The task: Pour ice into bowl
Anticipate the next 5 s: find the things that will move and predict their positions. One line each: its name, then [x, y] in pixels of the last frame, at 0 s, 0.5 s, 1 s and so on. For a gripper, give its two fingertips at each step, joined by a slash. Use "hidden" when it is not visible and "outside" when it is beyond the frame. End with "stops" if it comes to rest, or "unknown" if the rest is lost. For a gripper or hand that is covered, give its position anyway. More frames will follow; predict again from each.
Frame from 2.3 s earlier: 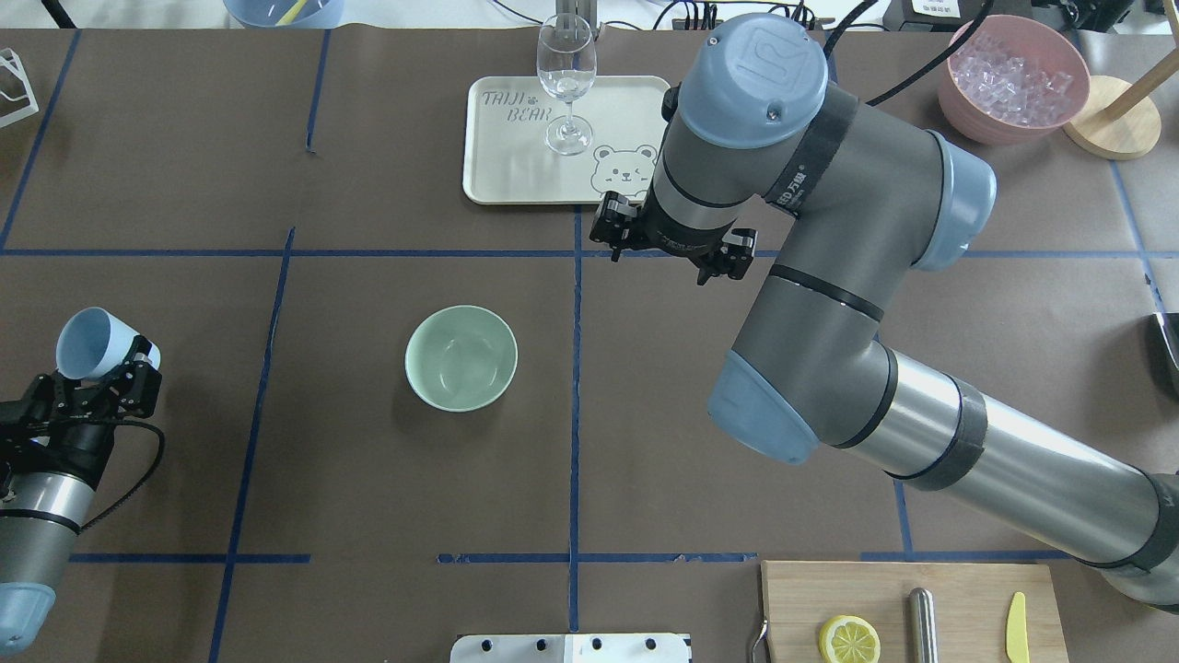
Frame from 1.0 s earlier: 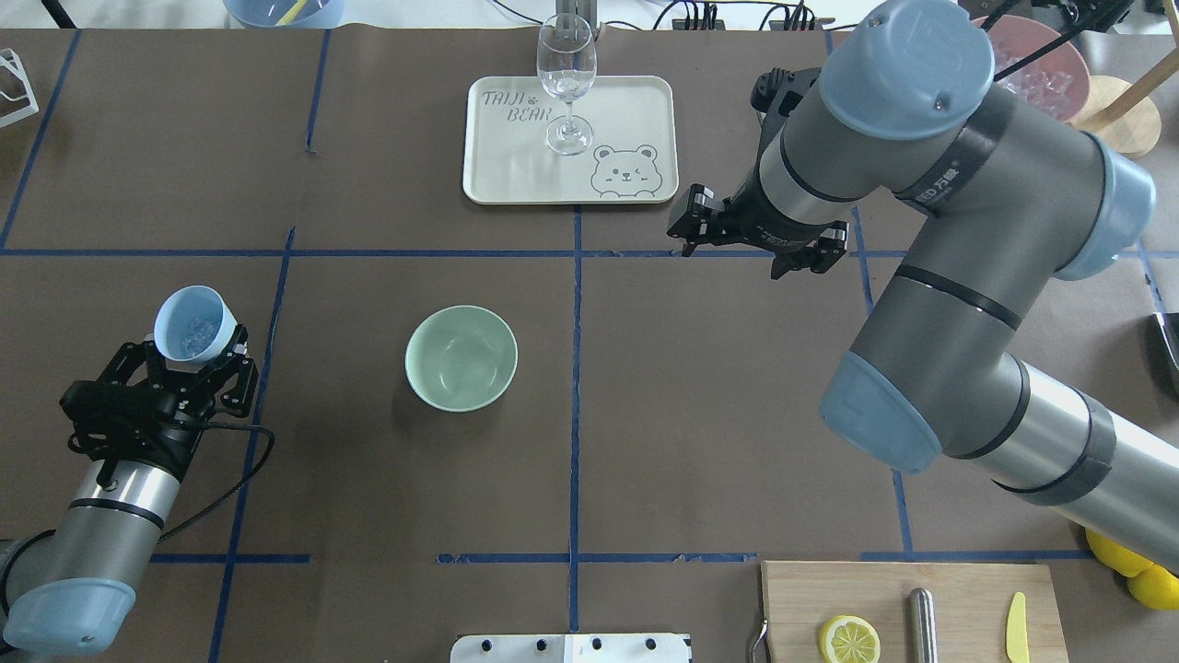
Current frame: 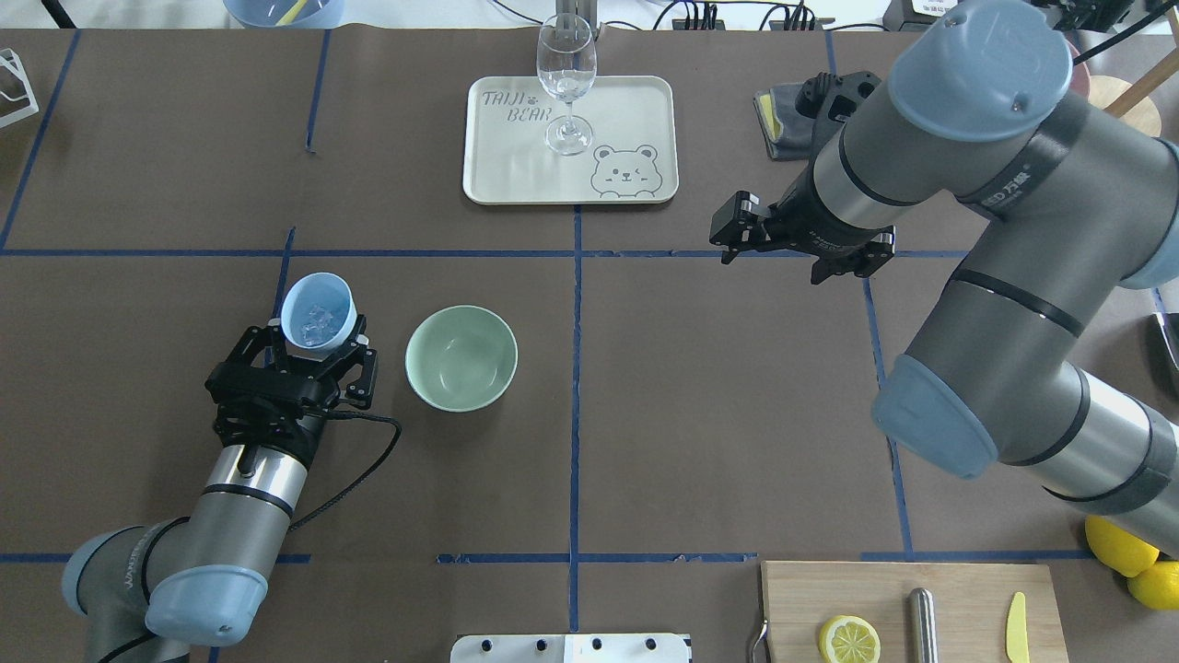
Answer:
light blue cup: [319, 315] [365, 310] [423, 314] [417, 308] [411, 304] [406, 303] [381, 294] [365, 288] [363, 282] stops
pile of ice cubes: [321, 326] [363, 321] [423, 325] [415, 313] [409, 306] [404, 308] hidden hidden [407, 302] [438, 334] [465, 362]
single ice cube: hidden hidden hidden hidden hidden hidden hidden hidden [431, 313] [535, 356] [621, 392]
robot's left gripper: [303, 306]/[361, 318] [352, 303]/[410, 316] [409, 308]/[465, 325] [392, 298]/[446, 320] [377, 283]/[425, 312] [373, 274]/[406, 309] [365, 261]/[383, 297] [363, 258]/[369, 293] [366, 253]/[363, 287] [368, 249]/[357, 281] [369, 248]/[356, 280]

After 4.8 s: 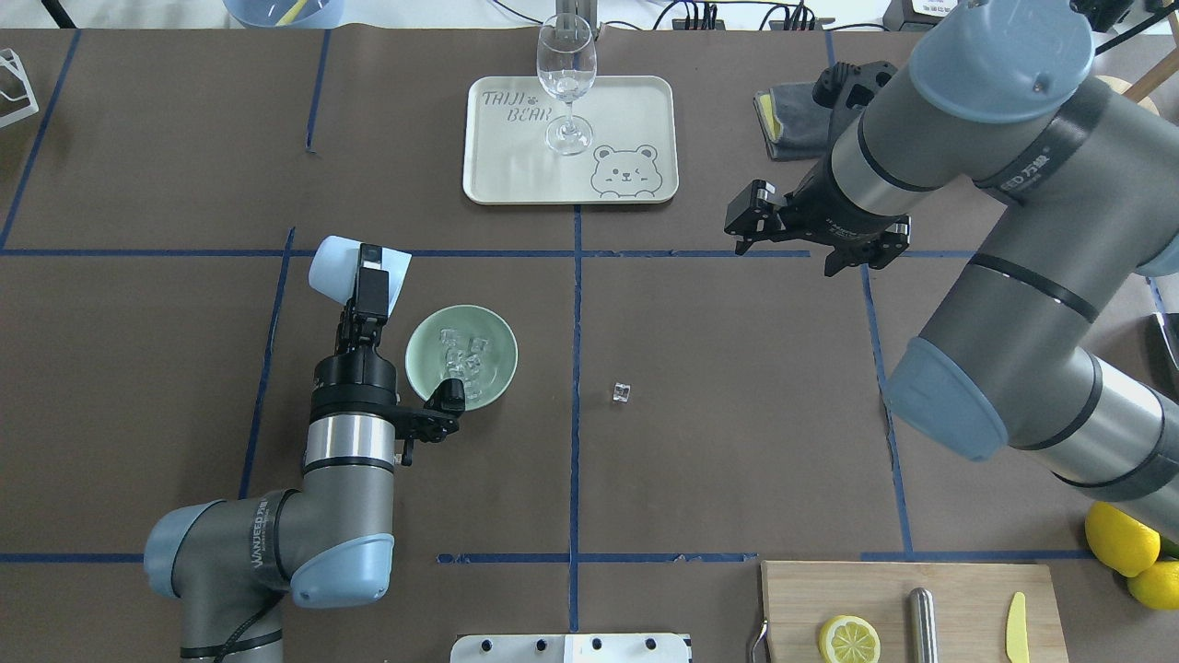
light blue cup: [359, 274] [359, 274] [361, 273] [329, 278] [246, 291] [139, 305] [24, 320] [15, 330] [30, 341] stops
robot's left gripper: [368, 248]/[356, 280] [369, 247]/[356, 279] [368, 243]/[361, 276] [345, 244]/[345, 278] [230, 265]/[242, 296] [98, 281]/[119, 310] outside/[32, 320] outside/[32, 330] [0, 311]/[57, 342] [13, 319]/[76, 348] [17, 325]/[80, 348]

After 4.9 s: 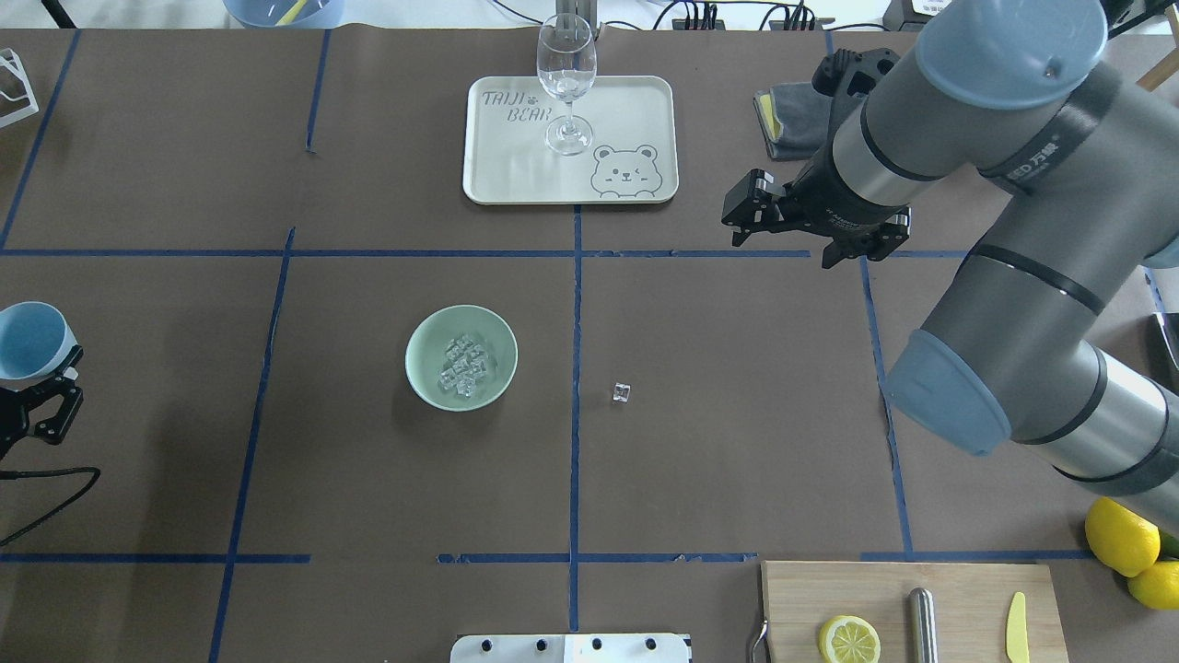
light blue cup: [33, 343] [28, 343] [28, 347] [28, 352] [38, 358] [48, 365] [53, 372] [57, 378] stops
robot's left gripper: [17, 325]/[80, 348] [14, 331]/[73, 346] [7, 338]/[62, 349] [20, 345]/[72, 353] [31, 352]/[83, 361] [44, 358]/[94, 368] [50, 360]/[100, 371] [39, 365]/[106, 380] [46, 374]/[110, 391] [32, 381]/[95, 400] [15, 387]/[79, 407]

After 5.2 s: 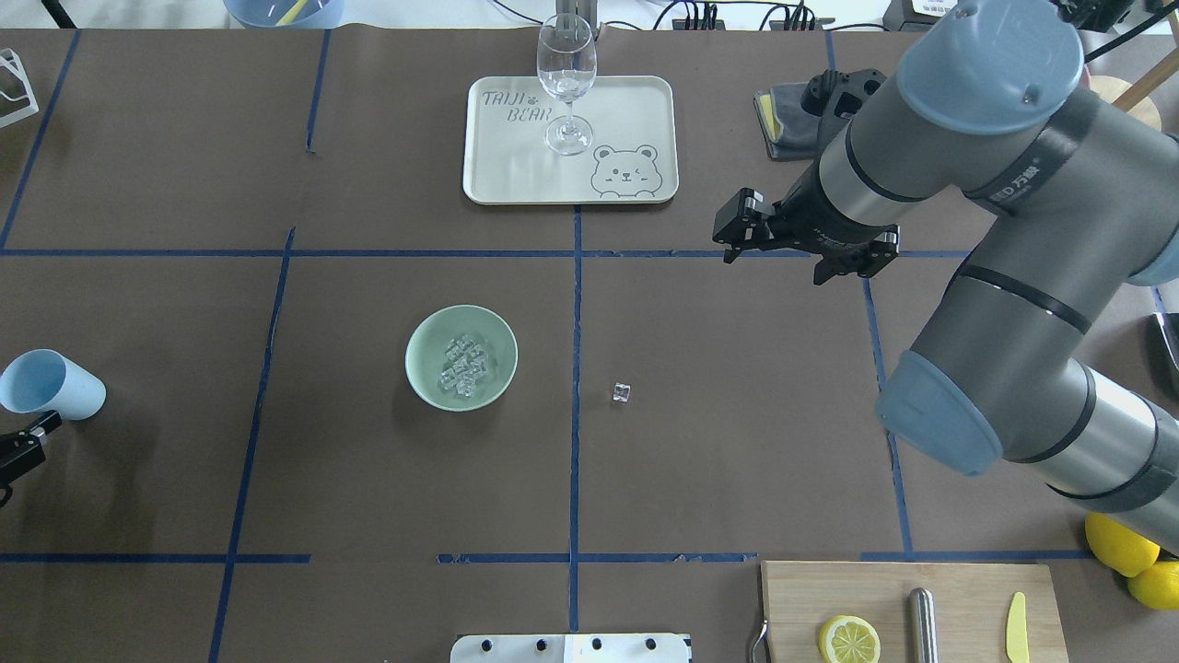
green bowl: [461, 357] [461, 357] [461, 357] [461, 357] [461, 357] [461, 357] [457, 365] [453, 339] [564, 284] [726, 259] [853, 278]
pile of ice cubes: [466, 365] [466, 365] [466, 365] [466, 365] [466, 365] [466, 366] [459, 377] [453, 352] [559, 303] [714, 282] [834, 299]
robot's left gripper: outside/[61, 419] outside/[42, 461] outside/[22, 499] outside/[43, 482] [1, 458]/[61, 481] outside/[34, 482] outside outside outside outside outside
robot's right gripper: [729, 258]/[811, 277] [690, 296]/[770, 313] [614, 321]/[690, 335] [548, 323]/[620, 337] [500, 342]/[570, 354] [486, 363]/[546, 371] [510, 375]/[516, 375] [505, 342]/[509, 342] [615, 285]/[619, 285] [802, 236]/[807, 236] [964, 245]/[968, 245]

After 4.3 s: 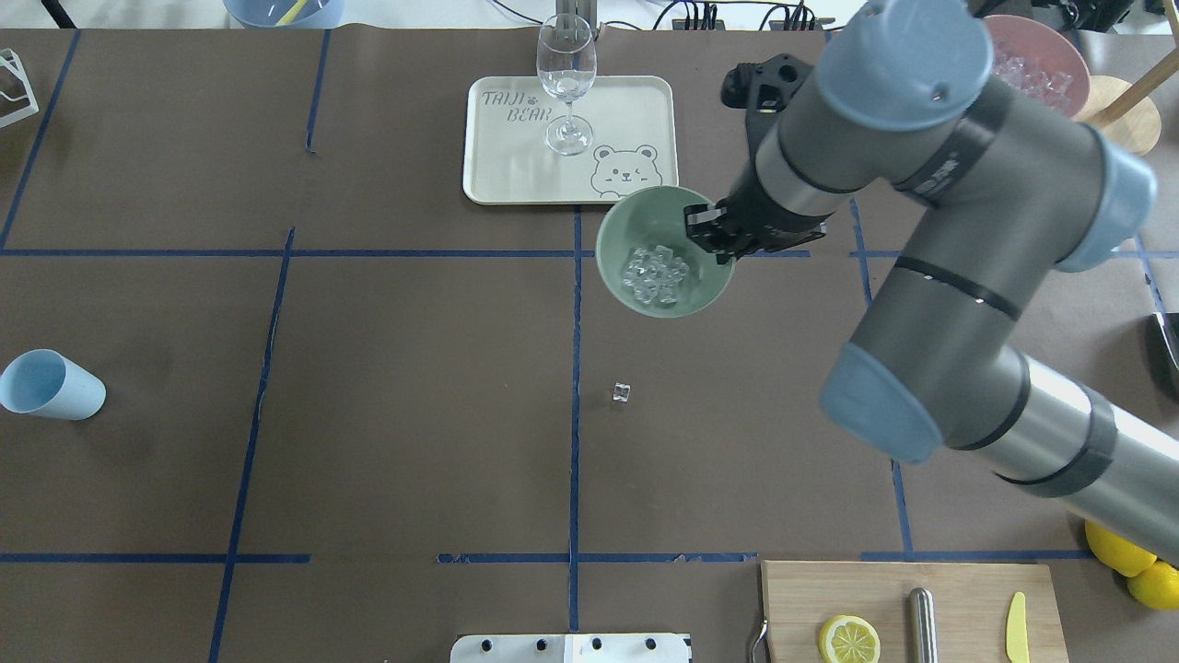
green bowl: [665, 250] [792, 269] [920, 288] [996, 311] [1027, 337] [1040, 349] stops
pile of ice cubes: [656, 274] [776, 291] [897, 307] [972, 329] [1005, 354] [1020, 365] stops
robot's right gripper: [720, 256]/[724, 256] [886, 229]/[890, 228] [1013, 279]/[1017, 278] [1048, 325]/[1052, 325] [1076, 351]/[1079, 351] [1081, 340]/[1103, 342] [1104, 291]/[1166, 293] outside outside outside outside

